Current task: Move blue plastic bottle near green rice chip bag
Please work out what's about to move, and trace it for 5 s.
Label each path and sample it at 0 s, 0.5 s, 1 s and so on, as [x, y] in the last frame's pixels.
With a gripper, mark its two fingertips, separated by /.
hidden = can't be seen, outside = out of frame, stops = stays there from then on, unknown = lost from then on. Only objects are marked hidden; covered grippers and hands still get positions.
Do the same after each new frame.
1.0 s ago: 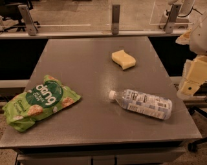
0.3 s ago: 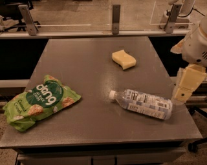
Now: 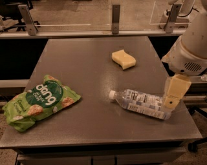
blue plastic bottle: [142, 104] [142, 104] [142, 104] [140, 94] [139, 84] [122, 60] [112, 53] [108, 57] [102, 73] [101, 73] [100, 73]
robot gripper: [167, 110]/[162, 60] [158, 119]/[151, 75] [154, 116]/[148, 92] [152, 106]/[147, 85] [150, 95]/[147, 77] [130, 68]/[130, 53] [118, 60]/[121, 46] [112, 64]/[117, 51] [101, 78]/[109, 67] [99, 77]/[108, 67] [98, 77]/[107, 67]

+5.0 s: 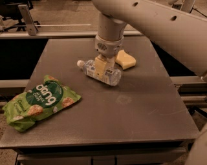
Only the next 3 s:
blue plastic bottle: [100, 73] [85, 72] [84, 73] [80, 77] [79, 79] [80, 81] [81, 82]
robot gripper: [98, 77]/[107, 67] [83, 76]/[95, 66] [81, 77]/[94, 67] [76, 81]/[91, 71] [74, 81]/[90, 71] [74, 79]/[100, 65] [74, 76]/[109, 58]

